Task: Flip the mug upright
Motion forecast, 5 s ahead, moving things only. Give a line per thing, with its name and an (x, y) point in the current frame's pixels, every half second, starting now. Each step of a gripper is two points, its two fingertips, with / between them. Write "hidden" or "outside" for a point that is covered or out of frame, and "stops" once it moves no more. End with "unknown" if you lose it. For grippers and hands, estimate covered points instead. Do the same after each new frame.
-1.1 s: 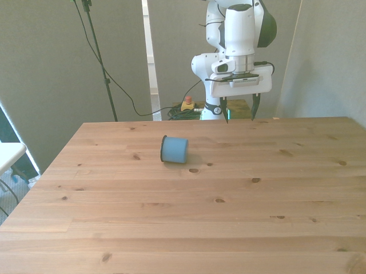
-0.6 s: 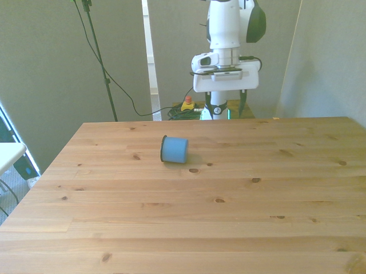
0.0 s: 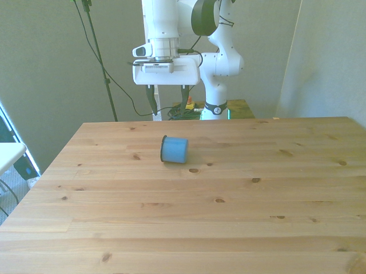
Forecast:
blue mug: (174, 150) (174, 150) (174, 150) (174, 150) (174, 150) (174, 150) (175, 150) (176, 151) (179, 151) (183, 151) (188, 150)
gripper: (157, 113)/(181, 114) (143, 125)/(165, 123) (158, 140)/(180, 133) (164, 146)/(185, 137) (165, 141)/(183, 128) (165, 145)/(182, 130) (170, 146)/(185, 129) (175, 145)/(189, 127) (179, 149)/(193, 132) (182, 147)/(192, 134) (187, 145)/(192, 139)

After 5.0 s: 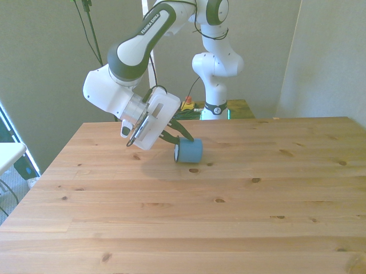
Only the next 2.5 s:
blue mug: (188, 150) (187, 148) (188, 142) (185, 146) (183, 149) (181, 151)
gripper: (187, 145)/(192, 139) (191, 141)/(191, 141) (200, 134)/(200, 134) (195, 142)/(195, 142) (195, 147)/(195, 147) (194, 149)/(194, 149)

